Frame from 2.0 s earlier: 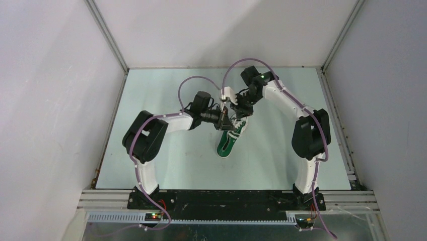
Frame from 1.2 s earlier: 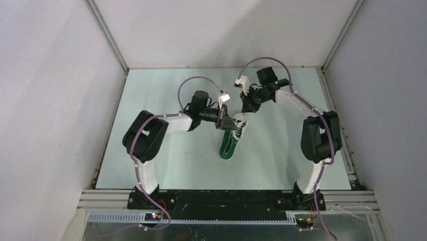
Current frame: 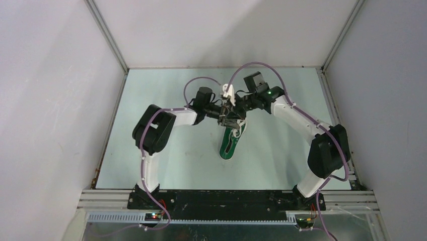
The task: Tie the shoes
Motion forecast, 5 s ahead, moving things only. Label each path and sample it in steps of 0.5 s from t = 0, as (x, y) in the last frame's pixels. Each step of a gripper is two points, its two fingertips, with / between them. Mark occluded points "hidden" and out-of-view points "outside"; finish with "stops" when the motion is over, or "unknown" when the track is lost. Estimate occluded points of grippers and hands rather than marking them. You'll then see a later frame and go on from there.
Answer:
robot's left gripper: (240, 128)/(240, 128) (239, 130)/(239, 130) (237, 133)/(237, 133) (234, 133)/(234, 133) (234, 135)/(234, 135) (238, 138)/(238, 138) (235, 131)/(235, 131) (232, 136)/(232, 136) (238, 129)/(238, 129) stops
robot's right gripper: (225, 118)/(225, 118) (224, 129)/(224, 129) (230, 110)/(230, 110) (233, 117)/(233, 117) (238, 114)/(238, 114) (244, 122)/(244, 122) (246, 122)/(246, 122) (250, 120)/(250, 120) (246, 121)/(246, 121) (241, 126)/(241, 126) (251, 117)/(251, 117)

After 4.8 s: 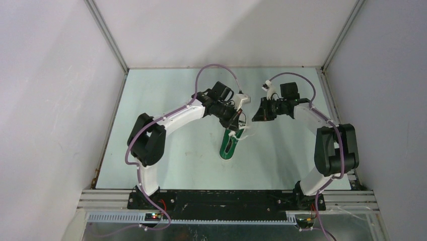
robot's left gripper: (239, 131)/(239, 131) (239, 131)/(239, 131) (238, 128)/(238, 128) (239, 129)/(239, 129) (239, 128)/(239, 128) (238, 128)/(238, 128) (235, 128)/(237, 131) (230, 124)/(235, 133) (235, 128)/(237, 133) (236, 131)/(236, 132) (238, 128)/(239, 132)

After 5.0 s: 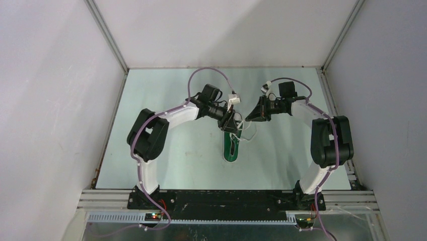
robot's right gripper: (246, 119)/(246, 119) (246, 119)/(246, 119) (246, 119)/(246, 119) (246, 119)/(246, 119) (246, 119)/(246, 119) (246, 119)/(246, 119) (252, 115)/(255, 117) (258, 127)/(263, 127) (259, 125)/(260, 125) (256, 127)/(261, 127) (255, 127)/(258, 127)

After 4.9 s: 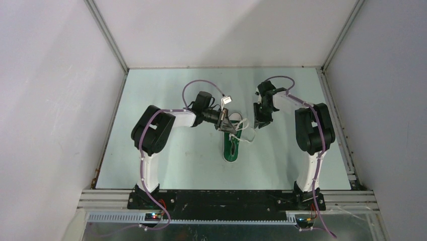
robot's right gripper: (255, 127)/(258, 127) (251, 128)/(256, 128) (252, 123)/(252, 123) (234, 104)/(234, 104) (231, 117)/(231, 117) (225, 119)/(225, 119) (223, 128)/(223, 128) (234, 143)/(234, 142) (247, 136)/(252, 132) (242, 137)/(245, 136) (238, 132)/(240, 131)

